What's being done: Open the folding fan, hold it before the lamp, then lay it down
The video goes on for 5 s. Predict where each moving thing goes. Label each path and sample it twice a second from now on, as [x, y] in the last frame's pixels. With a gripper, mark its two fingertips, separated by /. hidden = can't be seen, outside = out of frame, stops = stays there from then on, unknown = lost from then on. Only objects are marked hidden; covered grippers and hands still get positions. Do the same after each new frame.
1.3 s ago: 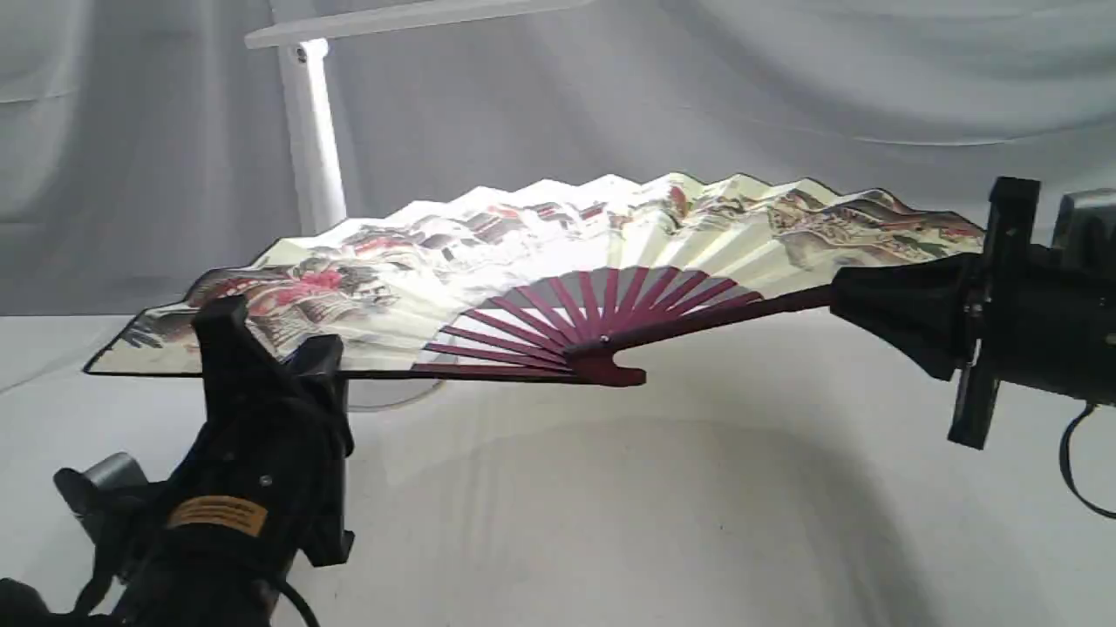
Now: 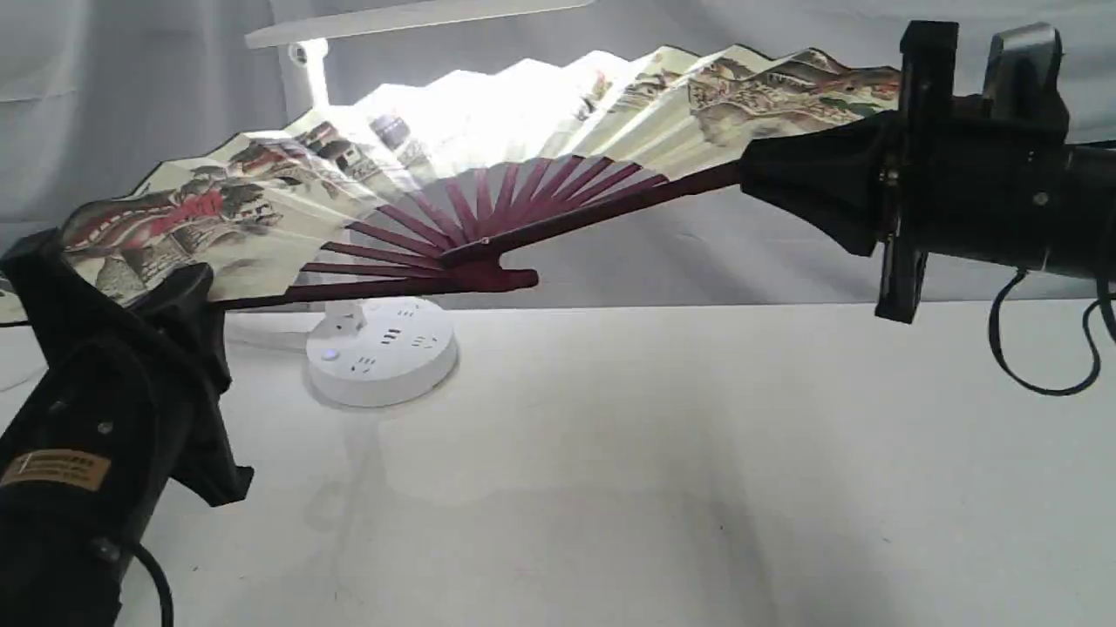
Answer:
painted folding fan: [467, 186] [470, 184] [472, 181] [474, 179] [474, 175] [474, 171] [474, 171] [474, 171] [471, 206] [523, 305] [643, 341]
robot's left gripper: [196, 287]/[193, 283] [198, 249]/[194, 245] [204, 249]/[201, 245] [214, 263]/[211, 259] [213, 258]/[210, 253] [213, 258]/[210, 253] [213, 258]/[210, 253] [213, 258]/[210, 253] [210, 303]/[208, 299] [268, 384]/[266, 380] [390, 388]/[389, 385]
robot's right gripper: [753, 161]/[754, 173] [756, 156]/[757, 168] [761, 158]/[762, 171] [764, 161]/[766, 173] [763, 139]/[764, 152] [762, 142]/[763, 154] [762, 142]/[763, 154] [761, 142]/[763, 154] [750, 180]/[752, 192] [811, 292]/[812, 304] [918, 359]/[919, 370]

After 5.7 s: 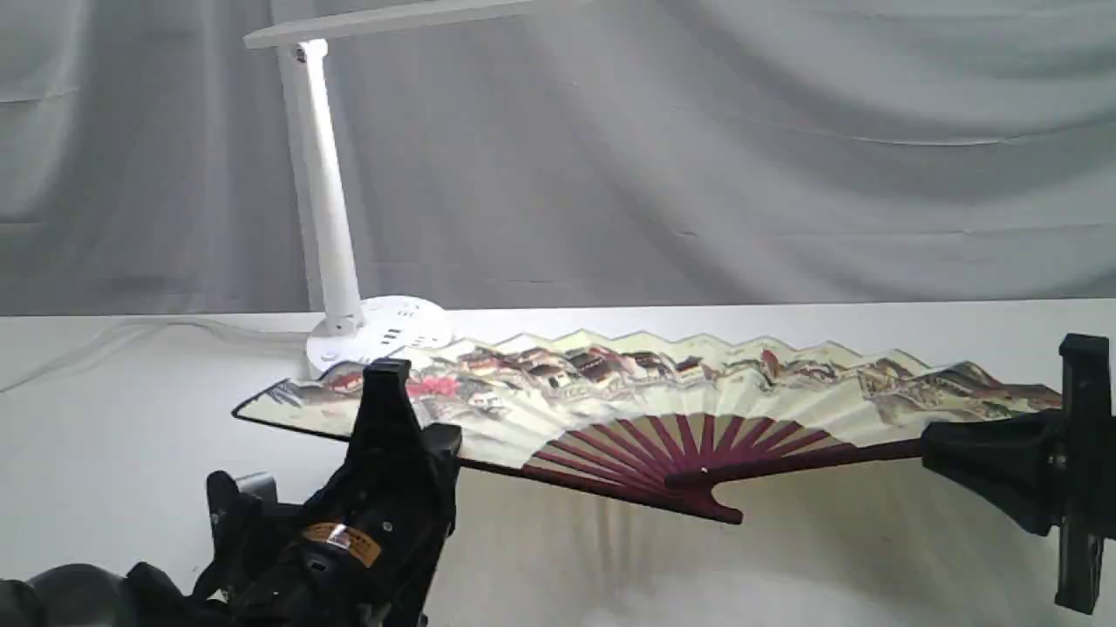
painted folding fan: [677, 418] [661, 453] [664, 458] [677, 469] [688, 477] stops
robot's left gripper: [449, 436]/[449, 433] [435, 486]/[435, 483] [399, 496]/[393, 456] [395, 516]/[391, 426] [409, 528]/[420, 435] [426, 570]/[447, 474] [343, 551]/[382, 484] [241, 499]/[245, 496] [154, 546]/[154, 546] [53, 554]/[54, 554] outside
robot's right gripper: [928, 442]/[929, 453] [912, 490]/[913, 502] [886, 494]/[892, 523] [888, 491]/[907, 559] [901, 477]/[935, 545] [942, 570]/outside [986, 510]/[1041, 557] [1007, 528]/[1071, 541] [1048, 523]/[1104, 527] [1086, 564]/[1089, 564] [1092, 572]/[1092, 572]

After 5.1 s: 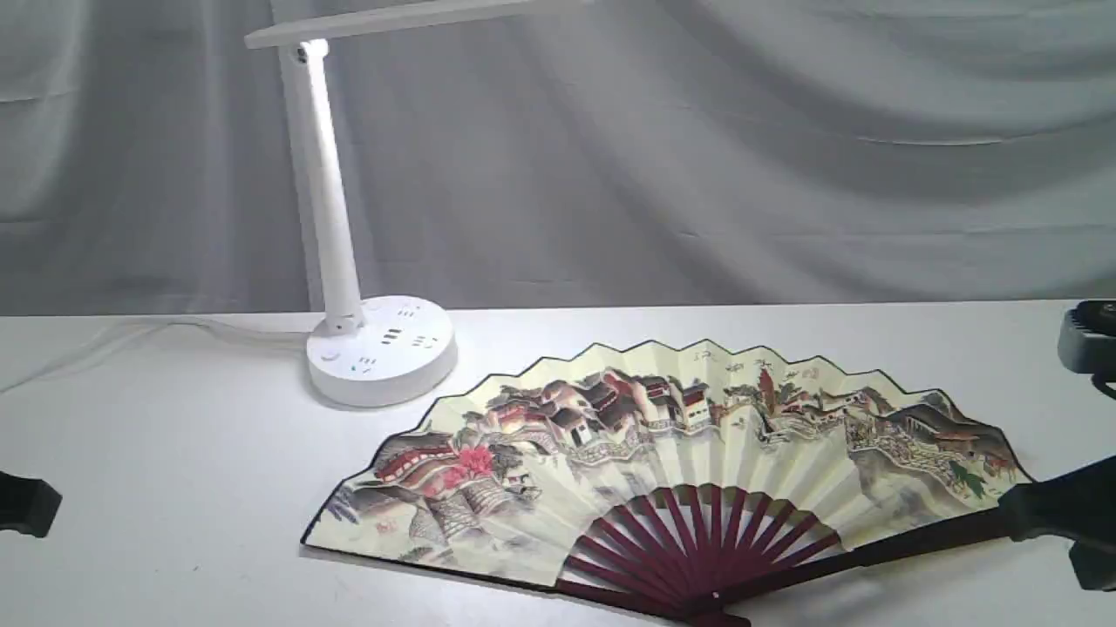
robot's right gripper: [1092, 572]/[1092, 572] [1100, 562]/[1100, 562] outside outside outside outside outside outside outside stops

